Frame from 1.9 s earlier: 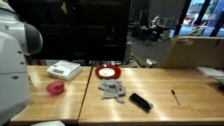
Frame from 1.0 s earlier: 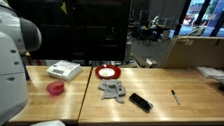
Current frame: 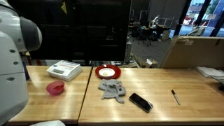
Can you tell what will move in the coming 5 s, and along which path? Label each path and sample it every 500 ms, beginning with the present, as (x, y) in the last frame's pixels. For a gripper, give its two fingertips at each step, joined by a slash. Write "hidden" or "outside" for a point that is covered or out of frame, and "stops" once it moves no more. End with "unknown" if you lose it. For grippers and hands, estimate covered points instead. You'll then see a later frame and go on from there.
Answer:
gripper: (12, 73)/(16, 70) (12, 70)/(16, 68) (19, 64)/(22, 62) (25, 62)/(25, 59) (24, 60)/(23, 57) (21, 64)/(19, 60) (18, 66)/(17, 63) (16, 69)/(15, 65) (15, 72)/(15, 71) (6, 72)/(7, 72) outside

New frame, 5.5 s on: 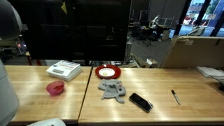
blue plastic cup: hidden (3, 84) (30, 88) (26, 87) (23, 86) (25, 86) (49, 79) (61, 72) (73, 65) (76, 66) (74, 67)
gripper: outside outside (16, 84)/(17, 83) (28, 79)/(30, 79) (12, 81)/(14, 81) (13, 82)/(15, 81) (36, 78)/(38, 77) (54, 73)/(55, 72) (64, 66)/(65, 66) (68, 67)/(69, 66) (67, 68)/(67, 67)

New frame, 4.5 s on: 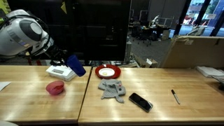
blue plastic cup: (76, 65) (74, 67) (72, 68) (72, 70) (73, 73) (74, 75) (73, 76) stops
gripper: (68, 67)/(69, 66) (67, 68)/(68, 67) (65, 69)/(65, 68) (64, 70)/(65, 70) (66, 74)/(67, 73) (68, 76)/(69, 76) (67, 78)/(68, 77) (64, 80)/(67, 77) (59, 83)/(69, 76) (58, 83)/(69, 75) (57, 74)/(67, 65)

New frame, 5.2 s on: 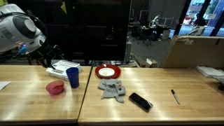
gripper: (56, 70)/(65, 61) (55, 69)/(64, 59) (53, 71)/(62, 61) (48, 72)/(56, 62) (42, 78)/(51, 68) (32, 87)/(44, 78) (30, 93)/(45, 85) (34, 96)/(50, 89) (36, 94)/(51, 87) (38, 93)/(52, 86) (38, 96)/(51, 90)

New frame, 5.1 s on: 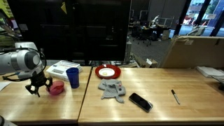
pink bowl with red pieces: (55, 88) (54, 87) (53, 86) (55, 80) (57, 73) (58, 67) (64, 63) (66, 61) (67, 57) stops
gripper: (39, 96)/(50, 91) (45, 95)/(47, 94) (46, 90)/(46, 90) (46, 86)/(46, 86) (48, 78)/(48, 78) (51, 72)/(51, 72) (59, 69)/(59, 69) (61, 67)/(62, 67) (62, 64)/(63, 63) stops

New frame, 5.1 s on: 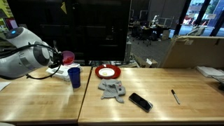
pink bowl with red pieces: (67, 58) (66, 57) (65, 56) (66, 56) (67, 57) (68, 56) (69, 53) (69, 51) (69, 51) (69, 52) (68, 53)
gripper: (63, 64)/(63, 64) (63, 64)/(63, 64) (61, 62)/(61, 62) (59, 62)/(60, 61) (61, 64)/(61, 63) (62, 62)/(63, 62) (64, 59)/(64, 58) (63, 56)/(64, 56) (64, 57)/(64, 57) (64, 57)/(64, 57) (64, 59)/(64, 58)

